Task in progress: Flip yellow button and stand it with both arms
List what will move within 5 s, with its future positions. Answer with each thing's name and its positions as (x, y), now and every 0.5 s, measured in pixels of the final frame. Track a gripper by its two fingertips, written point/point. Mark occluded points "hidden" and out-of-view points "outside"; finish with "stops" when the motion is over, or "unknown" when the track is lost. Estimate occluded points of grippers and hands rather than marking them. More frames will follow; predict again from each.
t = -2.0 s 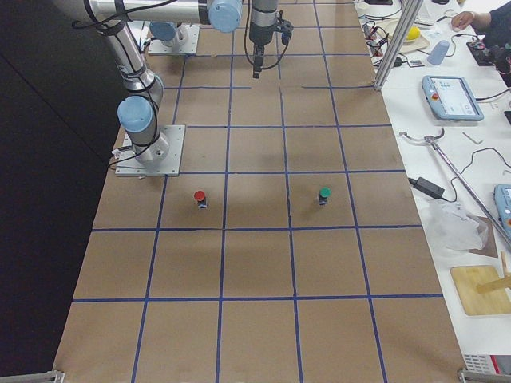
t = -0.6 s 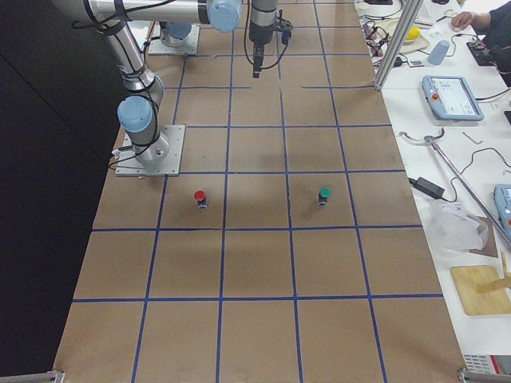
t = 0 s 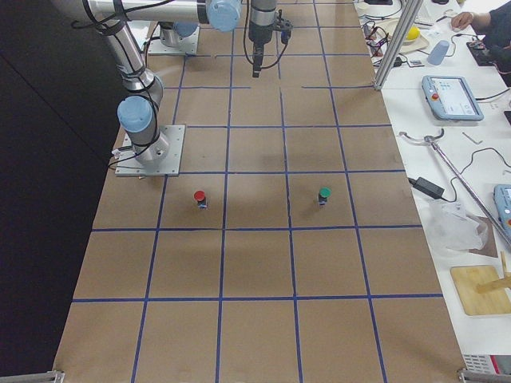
robot's left gripper: outside outside/(267, 0) (272, 1)/(265, 7) (271, 5)/(264, 10) (270, 7)/(264, 11) (269, 7)/(265, 9) (269, 4)/(266, 6) (270, 10)/(268, 8) (270, 5)/outside (269, 0)/outside (269, 1)/outside
robot's right gripper: (257, 61)/(256, 77) (257, 61)/(256, 77) (257, 61)/(255, 77) (257, 61)/(255, 77) (257, 62)/(256, 77) (257, 62)/(256, 77) (257, 63)/(256, 78) (257, 61)/(255, 77) (266, 50)/(257, 66) (281, 34)/(264, 51) (291, 12)/(271, 27)

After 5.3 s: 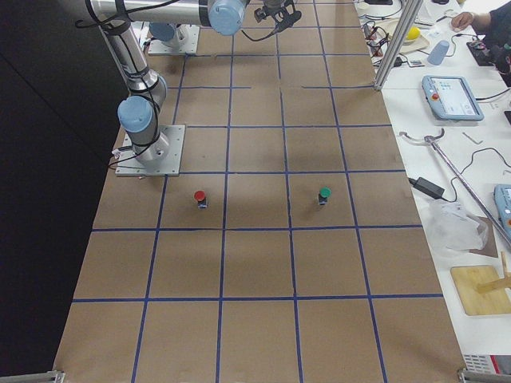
yellow push button: hidden hidden (256, 7) (257, 7) (258, 6) (259, 6) (261, 10) (268, 25) (269, 56) (265, 89) (257, 124)
robot's left gripper: (270, 1)/outside (271, 1)/outside (270, 1)/outside (270, 2)/outside (269, 1)/outside (268, 4)/outside (267, 6)/outside (266, 9)/outside (265, 12)/(267, 5) outside outside
robot's right gripper: (287, 5)/(266, 19) (282, 3)/(262, 17) outside/(262, 11) outside/(263, 11) (277, 2)/(268, 8) (277, 1)/(269, 6) (279, 5)/(272, 9) (290, 20)/(282, 25) (288, 50)/(281, 55) (278, 82)/(273, 89) (267, 127)/(266, 132)

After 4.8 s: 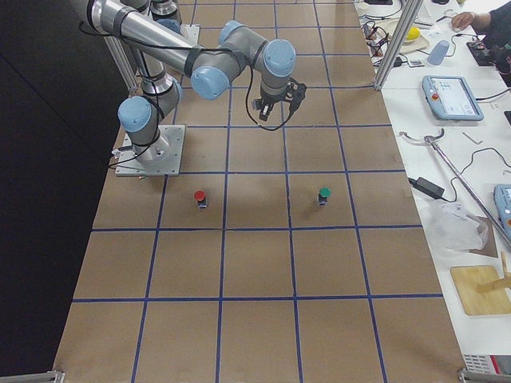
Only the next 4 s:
yellow push button: (259, 104) (256, 144) (258, 169) (257, 185) (256, 202) stops
robot's right gripper: (270, 103)/(267, 111) (266, 148)/(266, 151) (268, 166)/(268, 168) (270, 179)/(270, 181) (271, 185)/(271, 186) (269, 185)/(269, 190) (270, 143)/(266, 163) (270, 82)/(267, 98) (259, 66)/(258, 80)

